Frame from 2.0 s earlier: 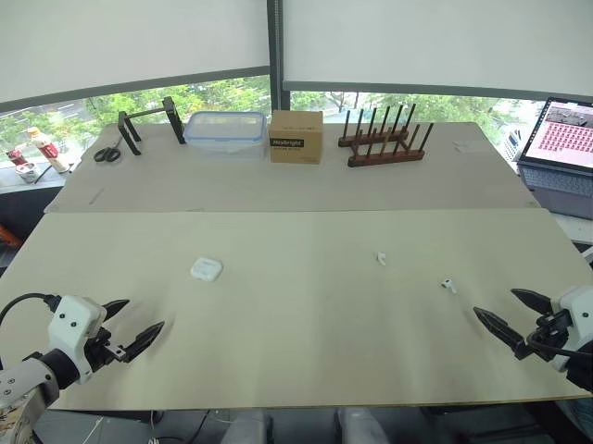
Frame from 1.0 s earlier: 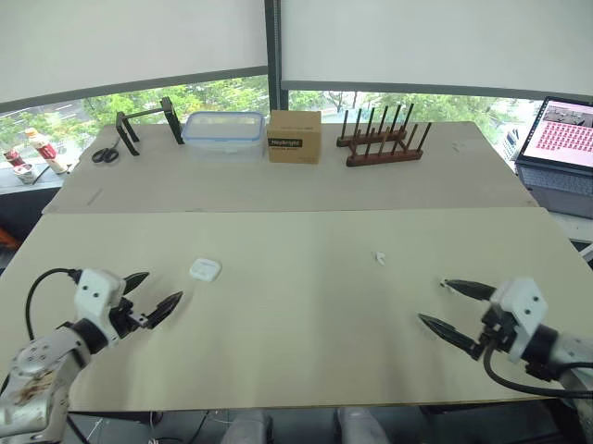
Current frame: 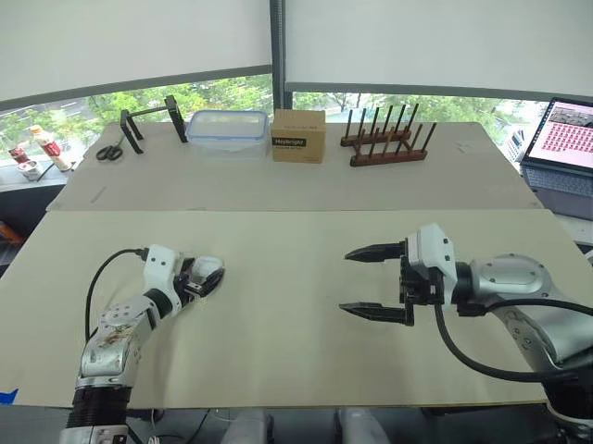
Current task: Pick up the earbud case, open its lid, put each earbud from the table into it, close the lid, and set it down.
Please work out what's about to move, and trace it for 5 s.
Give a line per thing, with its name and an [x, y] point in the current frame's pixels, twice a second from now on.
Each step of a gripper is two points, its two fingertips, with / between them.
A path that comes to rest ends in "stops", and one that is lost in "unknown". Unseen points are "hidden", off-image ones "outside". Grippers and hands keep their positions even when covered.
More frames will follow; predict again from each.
white earbud case: [207, 269] [223, 271] [293, 257] [306, 255] [314, 256] [322, 257] [316, 260] [319, 263] stops
left gripper: [196, 260]/[224, 269] [213, 265]/[237, 280] [291, 241]/[301, 277] [301, 236]/[302, 279] [282, 239]/[287, 280] [263, 242]/[272, 280] [309, 247]/[311, 291] [314, 250]/[316, 292] [317, 253]/[318, 280] [317, 259]/[320, 279] [316, 256]/[321, 273]
right gripper: [344, 257]/[338, 305] [332, 247]/[325, 292] [315, 250]/[296, 270] [309, 253]/[292, 271] [319, 252]/[306, 271] [330, 250]/[320, 271] [323, 251]/[316, 272] [324, 253]/[318, 274] [328, 260]/[323, 280] [326, 262]/[321, 282] [330, 251]/[327, 282]

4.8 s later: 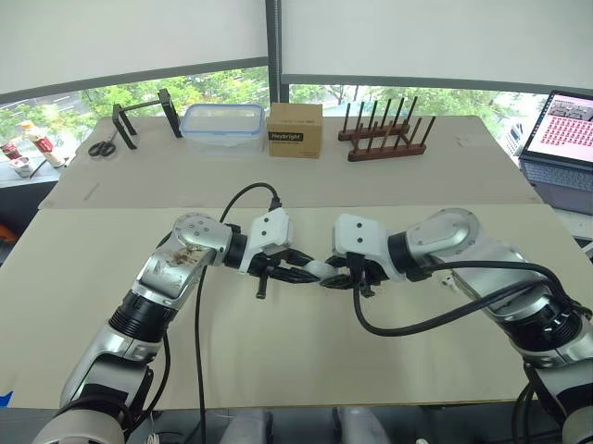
white earbud case: [321, 271] [322, 258] [322, 259] [323, 251] [287, 223] [280, 223] [281, 230] [285, 234] [284, 238] [282, 249] [284, 253]
white earbud: hidden hidden hidden [381, 258] [381, 258] [381, 258] [381, 258] [381, 258] [380, 269] [378, 322] [400, 335]
left gripper: [317, 261]/[321, 278] [314, 249]/[322, 265] [314, 252]/[322, 269] [315, 248]/[324, 265] [280, 224]/[292, 234] [272, 225]/[285, 234] [273, 232]/[286, 241] [277, 236]/[289, 245] [276, 240]/[288, 248] [274, 251]/[286, 260] [277, 255]/[289, 265]
right gripper: [324, 262]/[320, 284] [339, 235]/[338, 280] [328, 216]/[323, 263] [348, 217]/[339, 262] [442, 275]/[416, 306] [454, 280]/[422, 305] [437, 270]/[404, 288] [390, 254]/[369, 258] [381, 266]/[373, 269] [378, 317]/[375, 327] [400, 324]/[399, 339]

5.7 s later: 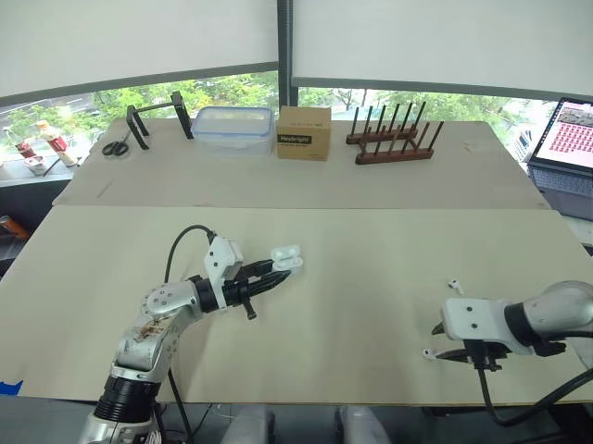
white earbud case: [287, 260] [288, 261] [287, 262] [287, 262] [295, 229] [302, 208] [309, 198] [311, 201] [310, 203] [311, 199] [311, 204]
white earbud: [430, 354] [430, 354] [430, 354] [424, 350] [354, 260] [315, 210] [303, 195] [299, 197] [297, 200] [302, 197] [302, 203]
left gripper: [280, 262]/[292, 271] [281, 263]/[293, 273] [280, 264]/[292, 273] [280, 264]/[292, 273] [288, 231]/[301, 239] [296, 211]/[309, 220] [303, 202]/[316, 212] [305, 206]/[317, 216] stops
right gripper: [432, 333]/[433, 356] [427, 338]/[425, 360] [428, 342]/[427, 362] [423, 346]/[422, 355] [356, 257]/[350, 264] [318, 207]/[311, 212] [307, 192]/[301, 193] [303, 194]/[296, 196] [300, 197]/[291, 201] [328, 192]/[297, 200] [383, 217]/[344, 227]

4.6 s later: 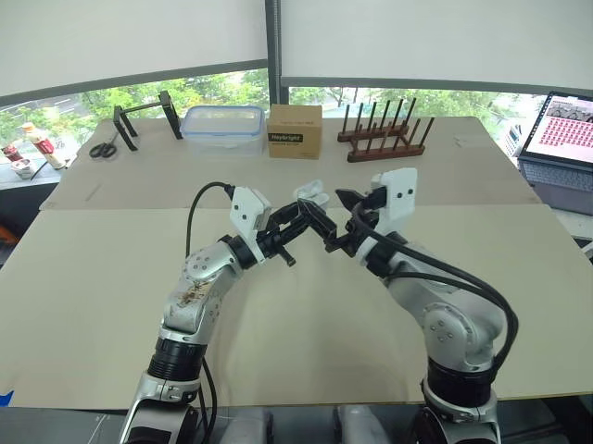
white earbud case: [311, 198] [310, 206] [309, 213] [309, 220] [310, 224] [311, 227] [312, 232] [314, 240] [317, 245] stops
white earbud: [303, 196] [302, 205] [302, 214] [301, 222] [303, 226] [304, 230] [305, 235] [308, 243] [310, 249] stops
white earbud: hidden hidden hidden [447, 289] [437, 302] [426, 316] [426, 333] [467, 364] [461, 360] stops
left gripper: [305, 202]/[316, 214] [304, 209]/[316, 220] [302, 216]/[315, 226] [301, 223]/[315, 232] [302, 226]/[316, 235] [303, 229]/[317, 239] [304, 234]/[318, 243] [307, 241]/[321, 251] [309, 247]/[323, 256] stops
right gripper: [335, 191]/[298, 200] [395, 223]/[356, 234] [455, 256]/[414, 268] [496, 285]/[456, 297] [467, 297]/[440, 310] [438, 310]/[424, 322] [423, 326]/[420, 338] [461, 358]/[461, 371] [454, 354]/[457, 366] [445, 345]/[450, 364] [446, 339]/[454, 366]

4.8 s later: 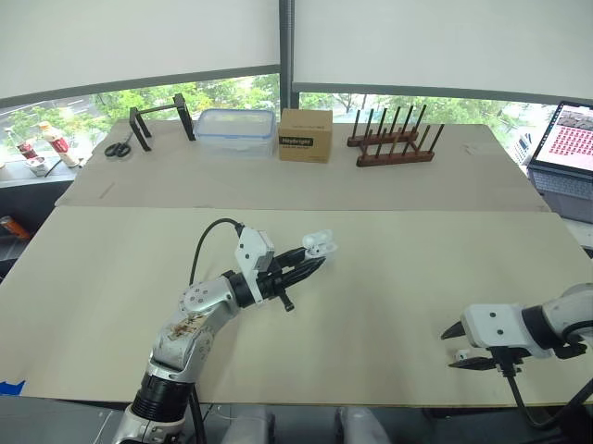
white earbud case: [320, 246] [322, 249] [321, 248] [320, 248] [321, 241] [322, 219] [326, 220] [327, 223] [330, 227] [368, 294] [366, 287]
white earbud: [313, 250] [315, 253] [314, 252] [314, 252] [314, 245] [315, 222] [319, 221] [320, 223] [322, 227] [356, 293] hidden
white earbud: [463, 355] [461, 356] [455, 353] [449, 349] [422, 319] [347, 207] [335, 201] [335, 215] [336, 225] [372, 299] hidden
left gripper: [312, 248]/[326, 258] [314, 251]/[328, 261] [313, 250]/[327, 261] [313, 250]/[327, 260] [313, 244]/[327, 253] [314, 221]/[329, 230] [318, 220]/[333, 230] [317, 223]/[332, 234] [320, 227]/[335, 238] [355, 286]/[364, 308] [355, 278]/[364, 299]
right gripper: [440, 338]/[448, 365] [455, 342]/[463, 367] [450, 341]/[457, 362] [445, 340]/[450, 356] [419, 314]/[421, 326] [347, 200]/[338, 212] [337, 193]/[326, 203] [338, 208]/[327, 218] [370, 211]/[353, 226] [375, 242]/[372, 245] [370, 250]/[366, 252]

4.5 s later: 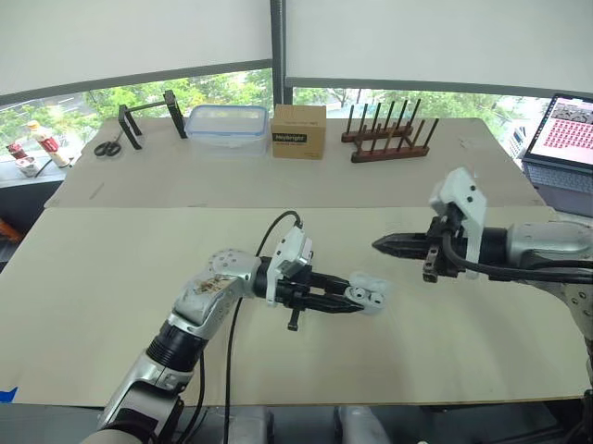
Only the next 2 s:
white earbud case: [368, 294] [366, 287] [365, 279] [365, 272] [343, 286]
left gripper: [355, 286]/[364, 308] [355, 278]/[364, 299] [355, 270]/[364, 290] [357, 262]/[366, 278] [339, 280]/[347, 289]
right gripper: [375, 242]/[372, 245] [370, 250]/[366, 252] [364, 257]/[361, 260] [362, 291]/[359, 294] [370, 282]/[367, 285]

